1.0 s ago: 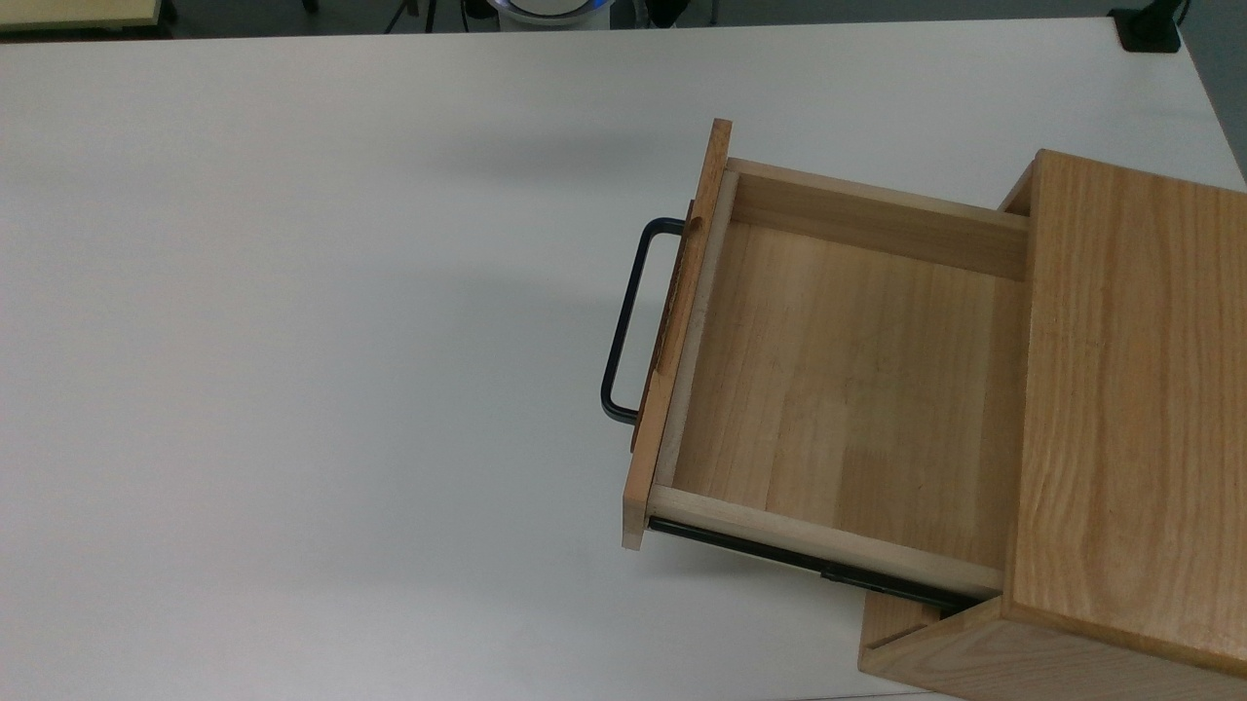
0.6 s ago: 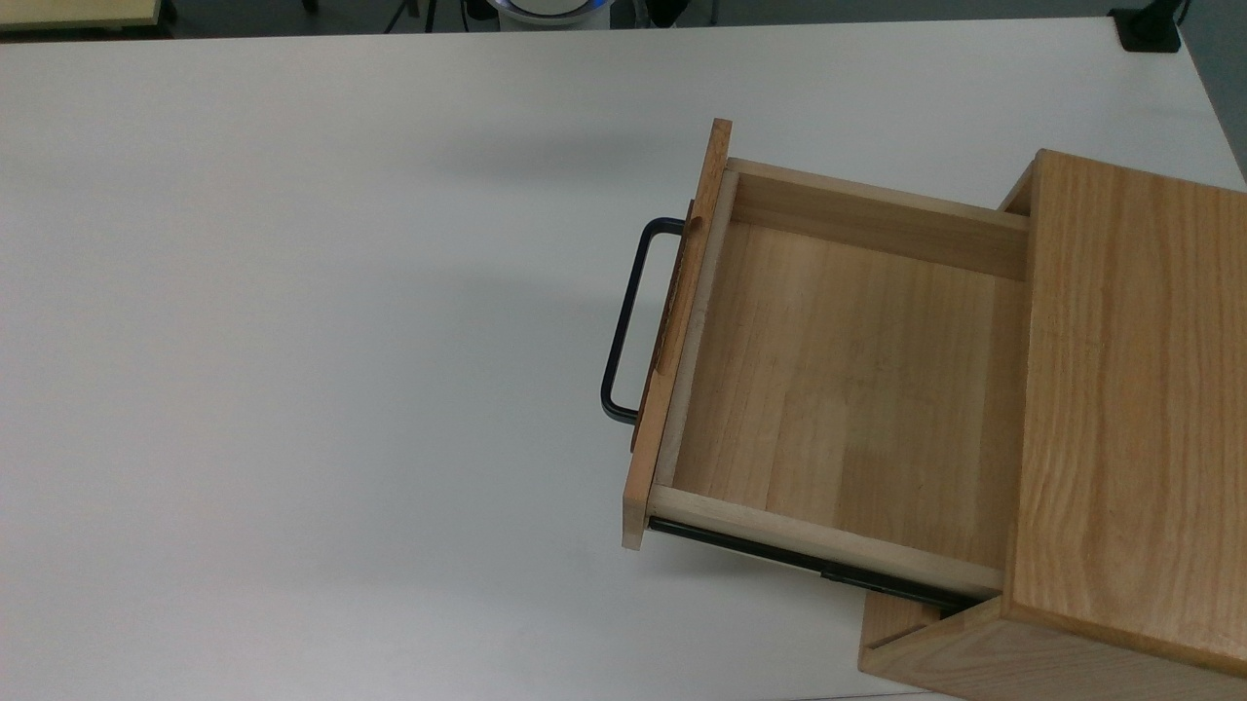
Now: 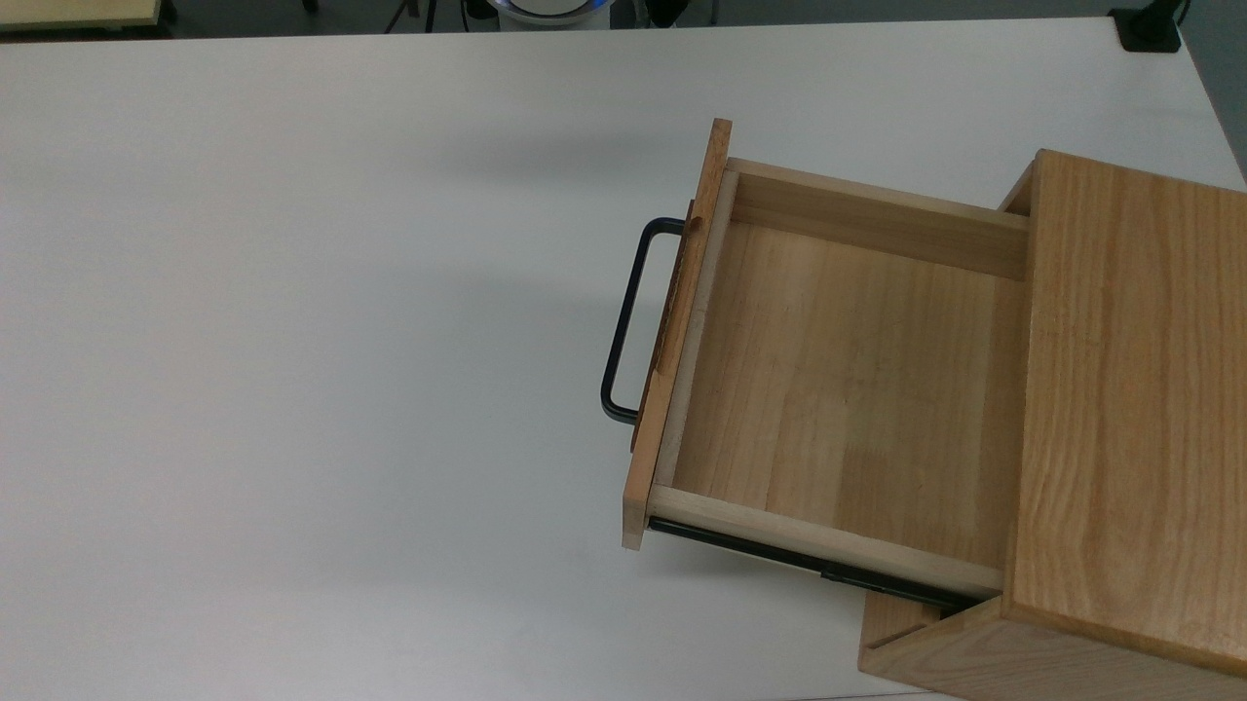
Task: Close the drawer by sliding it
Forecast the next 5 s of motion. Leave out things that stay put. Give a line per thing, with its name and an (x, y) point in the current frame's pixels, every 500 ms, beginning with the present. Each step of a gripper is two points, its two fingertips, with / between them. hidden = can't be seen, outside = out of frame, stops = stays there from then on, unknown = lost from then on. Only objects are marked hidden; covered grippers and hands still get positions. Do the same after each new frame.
wooden drawer with black handle: (842, 376) (842, 376) (842, 376) (842, 376) (842, 376) (852, 378) (879, 385) (974, 405) (1076, 429) (1139, 443) (1165, 448)
gripper: outside/(414, 16) (298, 6)/(416, 16) (308, 75)/(425, 70) (418, 189)/(461, 190) (555, 306)/(557, 306) (587, 337)/(588, 337) (637, 345)/(637, 345) (731, 346)/(731, 346) (835, 360)/(836, 360) (892, 376)/(893, 376) (905, 389)/(906, 389)

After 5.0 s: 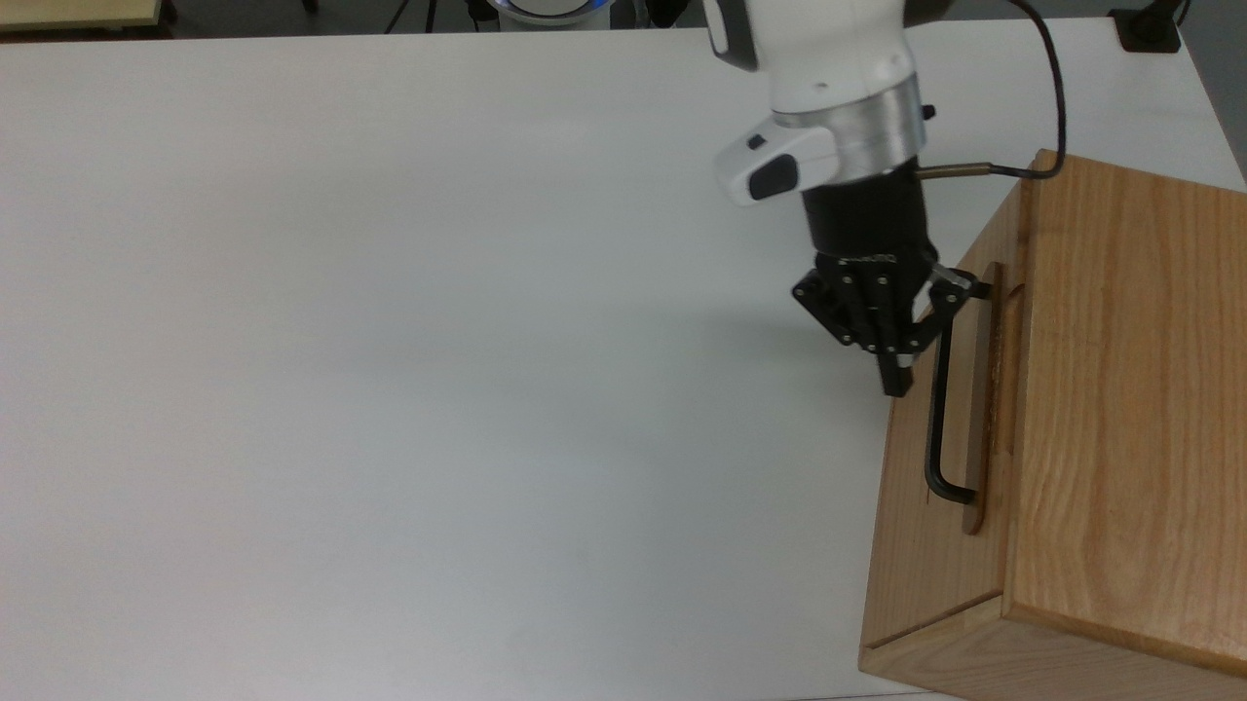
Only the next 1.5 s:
gripper: (903, 390)/(904, 390) (733, 273)/(734, 273) (526, 59)/(526, 59) (457, 36)/(461, 36)

